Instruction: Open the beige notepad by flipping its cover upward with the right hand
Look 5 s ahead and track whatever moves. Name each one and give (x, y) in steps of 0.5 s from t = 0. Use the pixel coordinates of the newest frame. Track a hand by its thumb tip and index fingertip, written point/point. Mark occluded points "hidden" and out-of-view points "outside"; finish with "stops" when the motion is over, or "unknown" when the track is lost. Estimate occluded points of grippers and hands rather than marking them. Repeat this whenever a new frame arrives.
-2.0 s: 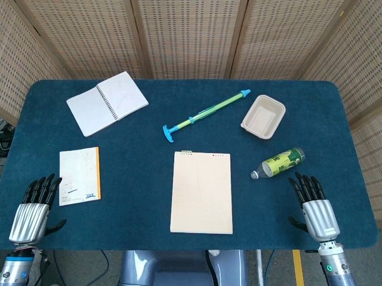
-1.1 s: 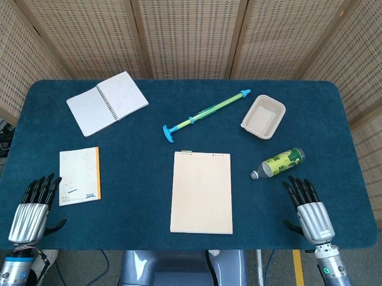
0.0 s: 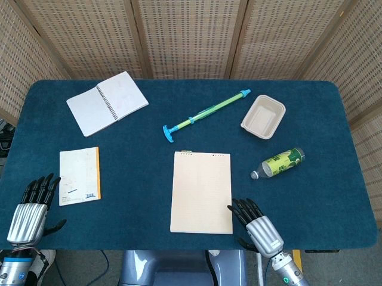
beige notepad: (202, 192) (202, 192) (202, 192) (202, 192) (202, 192) (202, 192) (201, 190) (200, 187) (199, 185) (198, 184) (203, 188)
right robot hand: (238, 238)/(227, 206) (230, 238)/(219, 205) (224, 238)/(215, 206) (221, 238)/(212, 206) (218, 238)/(211, 205) (217, 236)/(210, 204) (215, 230)/(209, 200) (216, 225)/(209, 191) (217, 220)/(208, 187) (215, 213)/(205, 184) (223, 193)/(217, 187)

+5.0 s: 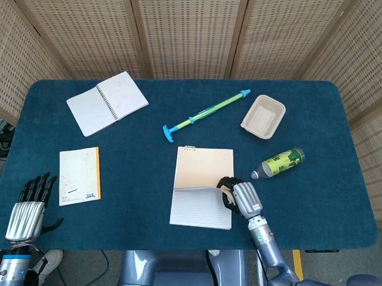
beige notepad: (203, 188) (210, 191) (221, 200) (226, 213) (229, 223) (229, 228) (228, 228) (230, 214) (232, 200) (236, 183) (236, 185)
green-labelled plastic bottle: (280, 163) (280, 163) (280, 163) (288, 171) (294, 178) (298, 183) stops
right robot hand: (223, 193)/(217, 187) (235, 197)/(229, 191) (247, 204)/(241, 200) (249, 220)/(242, 214) (252, 232)/(245, 225) (250, 232)/(242, 226) (249, 203)/(242, 195) (253, 162)/(248, 153) (255, 133)/(252, 124) (258, 113)/(256, 104) (252, 127)/(255, 105)

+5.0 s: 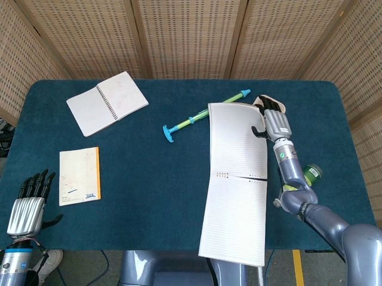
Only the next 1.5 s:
left robot hand: (63, 215)/(55, 173) (63, 215)/(55, 174) (64, 217)/(58, 176) (69, 222)/(64, 179)
right robot hand: (252, 127)/(255, 105) (253, 141)/(258, 104) (271, 170)/(274, 132) (292, 203)/(295, 166)

